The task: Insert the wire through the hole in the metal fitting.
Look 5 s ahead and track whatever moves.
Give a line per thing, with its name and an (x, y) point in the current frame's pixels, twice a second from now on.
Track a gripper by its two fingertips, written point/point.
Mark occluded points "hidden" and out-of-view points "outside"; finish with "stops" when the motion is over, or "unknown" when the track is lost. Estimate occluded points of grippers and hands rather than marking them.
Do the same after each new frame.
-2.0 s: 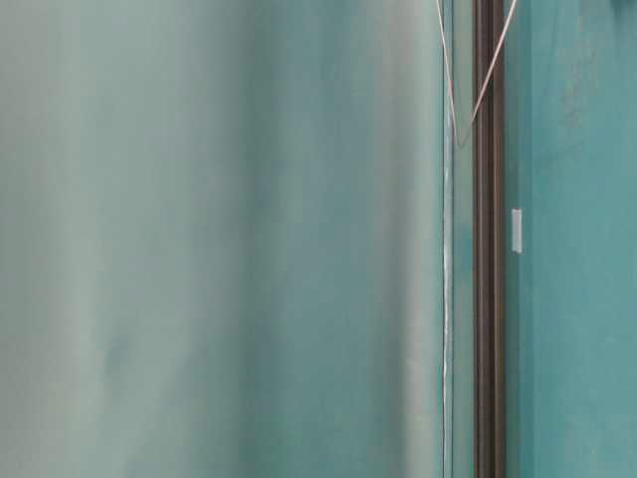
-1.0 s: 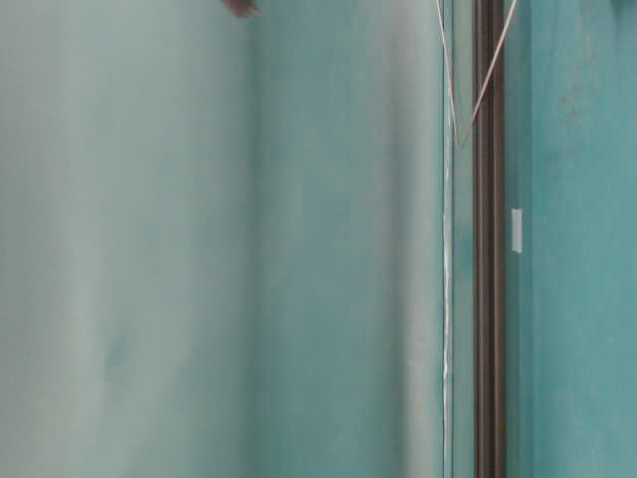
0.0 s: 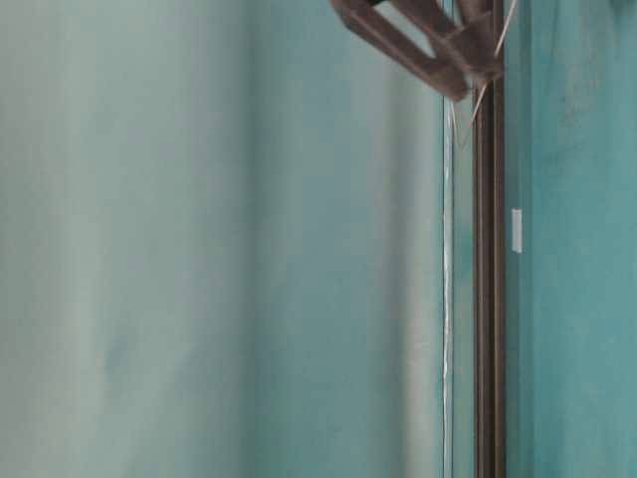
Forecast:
beige tape strip: hidden hidden hidden hidden hidden hidden hidden (604, 154) (516, 118) (426, 69) (454, 21)
right gripper: (461, 96)/(495, 76) (519, 91)/(556, 71) (565, 96)/(607, 75) (587, 93)/(629, 72) outside outside outside (600, 93)/(611, 83) (512, 60)/(525, 50) (418, 26)/(433, 15) outside

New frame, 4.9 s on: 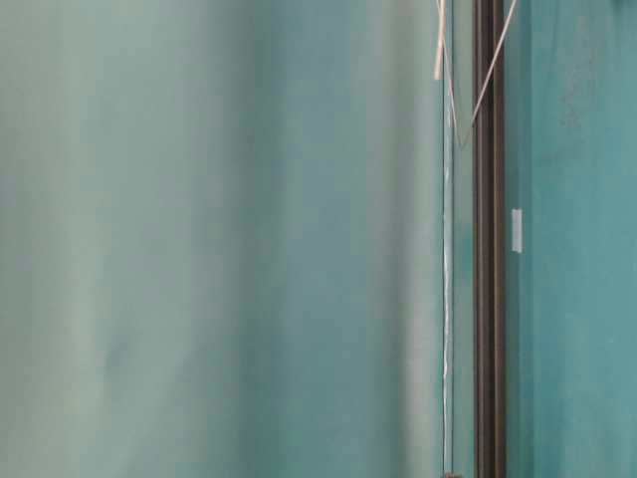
beige tape strip: (442, 22) (509, 15) (570, 15) (624, 20) (618, 20) hidden hidden hidden hidden hidden hidden
left gripper: (447, 475)/(459, 476) outside outside outside outside outside outside outside outside (544, 464)/(562, 469) (545, 464)/(563, 469)

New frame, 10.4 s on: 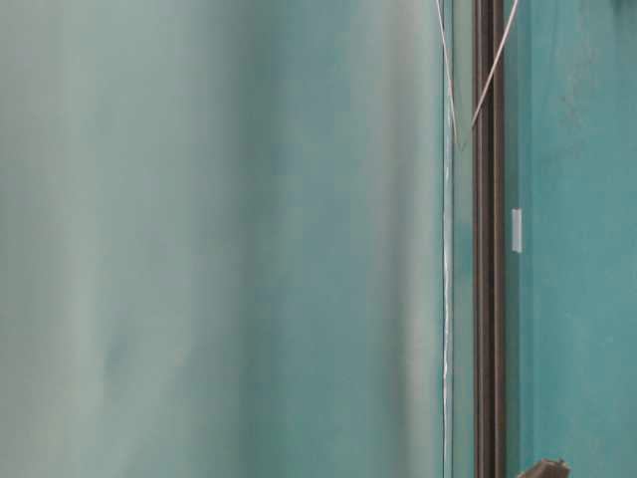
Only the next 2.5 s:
left gripper: (546, 461)/(565, 466) (546, 461)/(565, 466) (545, 461)/(564, 466) (543, 457)/(562, 462) (543, 438)/(561, 443) (557, 411)/(575, 417)

